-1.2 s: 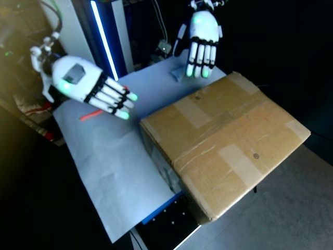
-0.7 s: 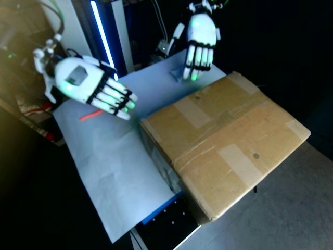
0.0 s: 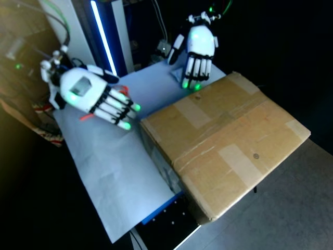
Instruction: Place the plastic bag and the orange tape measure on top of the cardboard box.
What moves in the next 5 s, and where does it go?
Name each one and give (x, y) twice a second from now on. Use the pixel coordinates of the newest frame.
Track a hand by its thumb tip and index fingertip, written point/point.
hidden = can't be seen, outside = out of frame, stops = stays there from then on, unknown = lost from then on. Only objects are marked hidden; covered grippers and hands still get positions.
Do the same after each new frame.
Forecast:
orange tape measure: (118, 97) (118, 97) (119, 99) (121, 99) (124, 87) (129, 67) (148, 63) (169, 65) (185, 79) (196, 102) (207, 125)
small plastic bag: (183, 73) (183, 73) (185, 74) (187, 74) (191, 66) (199, 46) (216, 37) (237, 31) (244, 46) (244, 75) (244, 103)
white paper sheet: (131, 135) (131, 135) (130, 134) (128, 130) stops
left robot hand: (118, 80)/(139, 108) (118, 86)/(136, 113) (117, 92)/(134, 109) (117, 92)/(135, 105) (120, 80)/(138, 93) (126, 56)/(148, 70) (145, 50)/(175, 67) (167, 50)/(205, 70) (183, 63)/(220, 85) (194, 85)/(226, 108) (205, 108)/(231, 130)
right robot hand: (170, 63)/(185, 87) (172, 67)/(184, 89) (179, 74)/(184, 85) (183, 74)/(188, 83) (188, 66)/(193, 74) (195, 43)/(200, 54) (209, 31)/(220, 44) (226, 24)/(244, 37) (233, 39)/(253, 53) (234, 68)/(251, 84) (235, 98)/(250, 116)

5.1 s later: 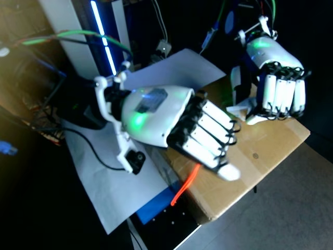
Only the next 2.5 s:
orange tape measure: (209, 129) (208, 123) (205, 117) stops
small plastic bag: (243, 109) (238, 106) (236, 103) stops
left robot hand: (207, 112)/(232, 135) (207, 107)/(233, 136) (203, 99)/(232, 132) (197, 91)/(239, 120) (182, 73)/(225, 77) (162, 51)/(197, 23)
right robot hand: (236, 104)/(250, 122) (227, 104)/(252, 126) (219, 100)/(262, 119) (220, 92)/(274, 99) (225, 71)/(288, 57) (231, 45)/(300, 11)

